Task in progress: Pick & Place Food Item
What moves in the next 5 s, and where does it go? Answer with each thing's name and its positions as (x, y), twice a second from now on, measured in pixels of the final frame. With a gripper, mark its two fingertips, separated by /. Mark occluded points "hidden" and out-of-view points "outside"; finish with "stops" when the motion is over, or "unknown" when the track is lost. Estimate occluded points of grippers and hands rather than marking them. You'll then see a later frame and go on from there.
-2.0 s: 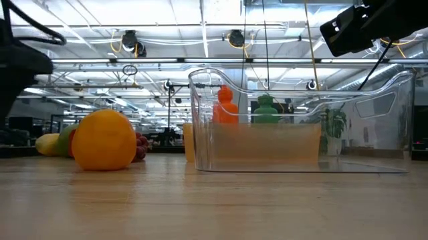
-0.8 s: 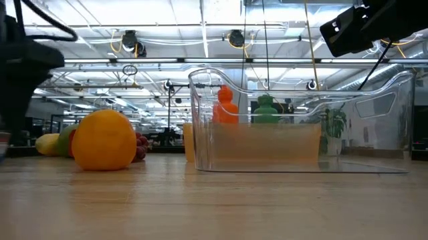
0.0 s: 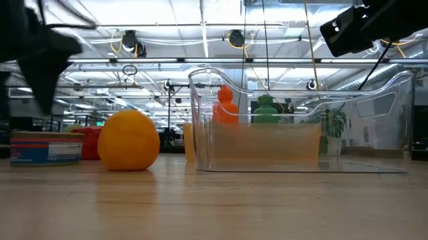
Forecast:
blue-labelled tin can: (47, 149) (42, 149) (84, 149) (83, 149) (66, 148) (70, 140) (74, 136) (74, 136) (80, 120) (158, 47) (226, 2)
robot's left gripper: (5, 117)/(45, 114) outside/(4, 148) (29, 146)/(69, 133) (33, 145)/(72, 140) outside/(11, 151) outside/(17, 153) (30, 106)/(74, 96) (61, 133)/(101, 129) (64, 136)/(85, 136) (149, 44)/(159, 35) outside
robot's right gripper: (351, 34)/(329, 45) (351, 34)/(329, 45) (351, 33)/(329, 45) (350, 33)/(328, 44) (344, 37)/(324, 48) (343, 44)/(324, 54) (342, 44)/(323, 54) (338, 37)/(319, 48) (338, 36)/(319, 47) (296, 16)/(288, 25) outside

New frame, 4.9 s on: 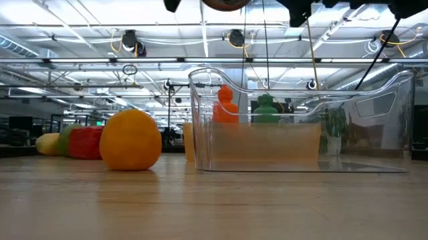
blue-labelled tin can: (225, 0) (228, 10) (227, 7) (226, 5) (228, 4) (233, 20) (251, 94) (249, 124) (243, 139) stops
orange fruit: (130, 141) (130, 141) (130, 141) (130, 141) (130, 141) (130, 141) (130, 141) (130, 141) (130, 141) (131, 140) (140, 138)
robot's left gripper: outside (225, 6)/outside (224, 2)/outside (224, 2)/outside (226, 1)/outside outside (198, 5)/outside (200, 25)/(209, 1) (182, 46)/(189, 18) (136, 100)/(136, 83) (131, 155)/(135, 156)
robot's right gripper: outside outside outside outside/(237, 5) outside/(238, 1) outside/(240, 12) (255, 92)/(257, 85) (255, 111)/(254, 98) (252, 76)/(253, 70) (256, 52)/(255, 50) (256, 51)/(255, 51)

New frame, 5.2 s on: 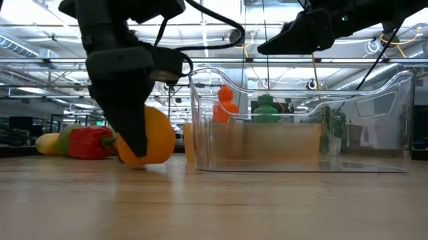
orange fruit: (145, 136) (176, 92) (207, 48) (225, 89) (251, 132) (303, 137) (305, 137) (299, 138) (296, 138) stops
red bell pepper: (92, 143) (92, 143) (92, 143) (92, 143) (92, 143) (92, 143) (92, 143) (92, 143) (92, 141) (120, 95) (161, 59)
clear plastic bin: (301, 124) (301, 124) (301, 124) (293, 124) (259, 123) stops
robot's left gripper: (140, 152)/(142, 150) (161, 71)/(163, 49) (207, 69)/(213, 49) (216, 105)/(224, 91) (216, 113)/(227, 98) (171, 83)/(180, 71) (109, 115)/(130, 118) (94, 114)/(90, 127) (90, 133)/(76, 149) (108, 113)/(105, 117) (176, 36)/(179, 26)
robot's right gripper: (256, 51)/(256, 51) (256, 51)/(256, 52) (255, 48)/(255, 50) (255, 47)/(255, 49) (255, 48)/(255, 50) (256, 50)/(256, 51) (256, 51)/(256, 52) (256, 51)/(256, 53) (256, 51)/(256, 53) (256, 50)/(256, 53) (244, 26)/(246, 44)

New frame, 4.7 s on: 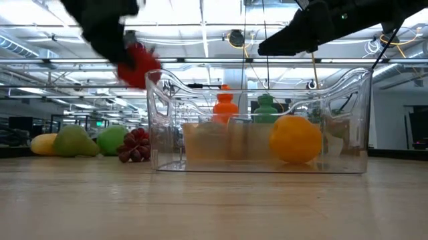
red bell pepper: (138, 65) (176, 55) (214, 44) (232, 59) (246, 81) (238, 101) (224, 120) (211, 139) stops
robot's left gripper: (133, 74)/(136, 71) (200, 36)/(206, 27) (212, 53)/(220, 45) (213, 54)/(222, 43) (195, 27)/(200, 7) (197, 38)/(203, 20) (196, 43)/(202, 24) (136, 93)/(149, 94) (117, 116)/(130, 115) (110, 117)/(129, 116) (109, 129)/(130, 127)
robot's right gripper: (255, 48)/(256, 53) (234, 27)/(237, 46) (218, 23)/(222, 41) (219, 38)/(225, 49) (247, 71)/(244, 84) (254, 106)/(249, 111) (254, 104)/(248, 110) (271, 31)/(259, 51) (278, 22)/(262, 44) (278, 25)/(263, 46) (279, 27)/(263, 47)

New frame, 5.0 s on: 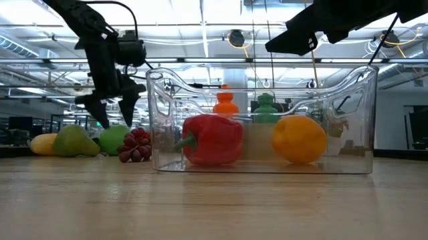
orange fruit: (299, 139) (299, 139) (299, 139) (299, 139) (299, 139) (299, 139) (304, 139) (313, 139) (319, 139) stops
red bell pepper: (211, 139) (211, 139) (211, 139) (211, 139) (211, 139) (211, 139) (215, 139) (221, 139) (223, 139) (219, 139) (217, 139)
green apple: (116, 140) (111, 140) (150, 101) (189, 17) (206, 8) (218, 17) (235, 45) (257, 86) (269, 115) (267, 128) (266, 136)
clear plastic bin: (262, 123) (262, 123) (262, 123) (262, 123) (262, 123) (262, 123) (268, 123) (277, 122) (282, 122) stops
robot's left gripper: (109, 129)/(130, 127) (104, 140)/(123, 138) (145, 105)/(155, 97) outside (221, 23)/outside (221, 31)/(216, 5) outside (209, 9)/outside (207, 18)/outside (199, 46)/(198, 16) (147, 109)/(164, 96)
robot's right gripper: (279, 27)/(263, 47) (279, 27)/(263, 47) (279, 27)/(263, 47) (267, 18)/(256, 42) outside/(229, 18) (224, 2)/(224, 28) (250, 49)/(241, 57) (273, 101)/(258, 82) (271, 96)/(255, 75) (265, 63)/(259, 44) (289, 2)/(289, 6)

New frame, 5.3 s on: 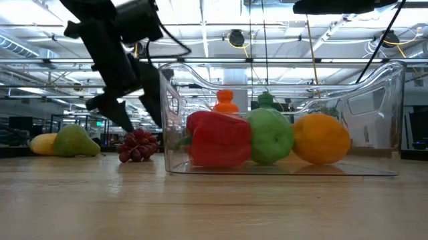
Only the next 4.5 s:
bunch of red grapes: (137, 145) (133, 146) (124, 137) (151, 80) (192, 20) (200, 10) (199, 14) (197, 17) (195, 18) (196, 20)
robot's left gripper: (137, 133)/(162, 124) (121, 162)/(146, 162) (124, 156)/(132, 157) (171, 74)/(171, 74) outside outside outside outside outside (218, 11)/outside
robot's right gripper: (289, 8)/(290, 11) (289, 8)/(290, 12) (290, 10)/(290, 13) (285, 25)/(288, 27) (254, 39)/(256, 55) outside/(220, 11) outside/(204, 18) outside/(200, 17) outside/(199, 8) outside

